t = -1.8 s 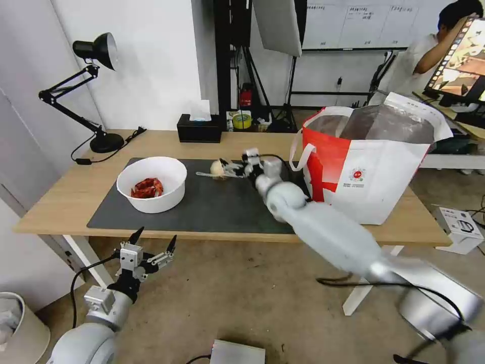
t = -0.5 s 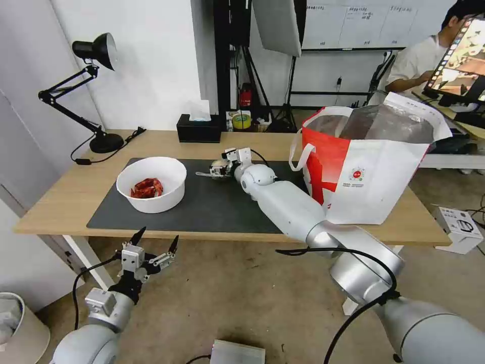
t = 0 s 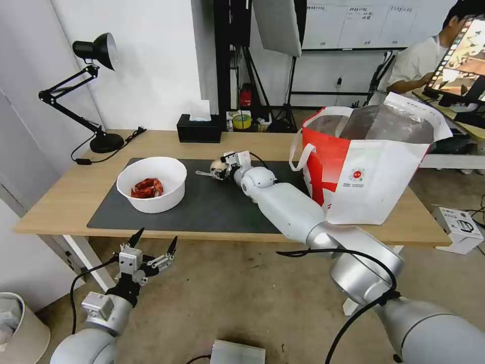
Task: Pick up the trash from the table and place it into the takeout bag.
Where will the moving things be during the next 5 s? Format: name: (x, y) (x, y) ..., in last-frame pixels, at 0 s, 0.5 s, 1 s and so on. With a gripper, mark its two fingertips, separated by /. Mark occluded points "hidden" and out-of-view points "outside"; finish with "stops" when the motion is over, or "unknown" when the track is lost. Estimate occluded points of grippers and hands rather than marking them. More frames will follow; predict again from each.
beige crumpled ball: (218, 168) (222, 159) (261, 105) (322, 112) (373, 118) (380, 121) hidden hidden hidden hidden hidden
clear plastic spoon: (212, 174) (217, 162) (253, 105) (313, 115) (362, 123) (364, 129) hidden hidden hidden hidden hidden
robot's left gripper: (142, 230)/(177, 238) (142, 231)/(177, 239) (145, 230)/(180, 238) (153, 227)/(188, 236) (153, 226)/(188, 235) (154, 228)/(189, 237) (154, 228)/(189, 238) (153, 226)/(189, 235) (154, 226)/(190, 235) (154, 227)/(189, 236) (143, 209)/(178, 218)
robot's right gripper: (227, 166)/(213, 170) (223, 156)/(221, 156) (263, 103)/(262, 104) (354, 92)/(353, 93) (372, 121)/(370, 121) (392, 124)/(369, 125) (395, 114)/(357, 115) (322, 158)/(290, 170) (323, 212)/(293, 224) (330, 218)/(300, 227) (329, 220)/(299, 229)

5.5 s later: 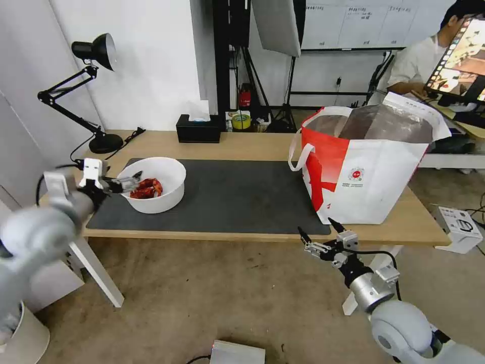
white bowl with red food scraps: (152, 184) (152, 184) (152, 184) (153, 184) (153, 183) (154, 182) (169, 161) (210, 132) (276, 99) (314, 85) (344, 87)
robot's left gripper: (108, 168)/(142, 172) (89, 178)/(121, 177) (98, 185)/(128, 182) (107, 192)/(135, 187) (122, 196)/(137, 193) (132, 193)/(132, 193) (136, 178)/(136, 178) (190, 119)/(190, 119) (249, 90)/(249, 90) (277, 80)/(278, 80) (306, 83)/(306, 83)

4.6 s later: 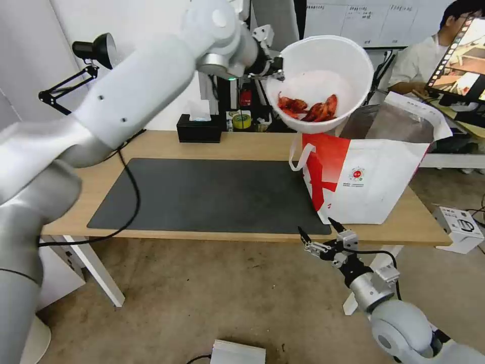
white bowl with red food scraps: (319, 84) (350, 88) (339, 99) (345, 94) (338, 104) (333, 105) (344, 114) (354, 123) (353, 137) hidden hidden
robot's left gripper: (283, 78)/(283, 78) (309, 88)/(309, 88) (299, 101)/(299, 101) (308, 93)/(308, 93) (299, 102)/(299, 102) (297, 100)/(297, 100) (311, 106)/(311, 106) (322, 109)/(322, 109) (324, 121)/(325, 121) (320, 113)/(335, 123) (274, 95)/(303, 109)

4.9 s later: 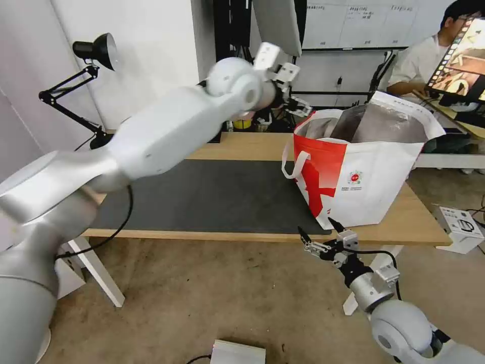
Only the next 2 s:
robot's left gripper: (284, 96)/(312, 109) (199, 109)/(228, 120) (149, 143)/(180, 150) (123, 190)/(157, 192) (117, 214)/(151, 214)

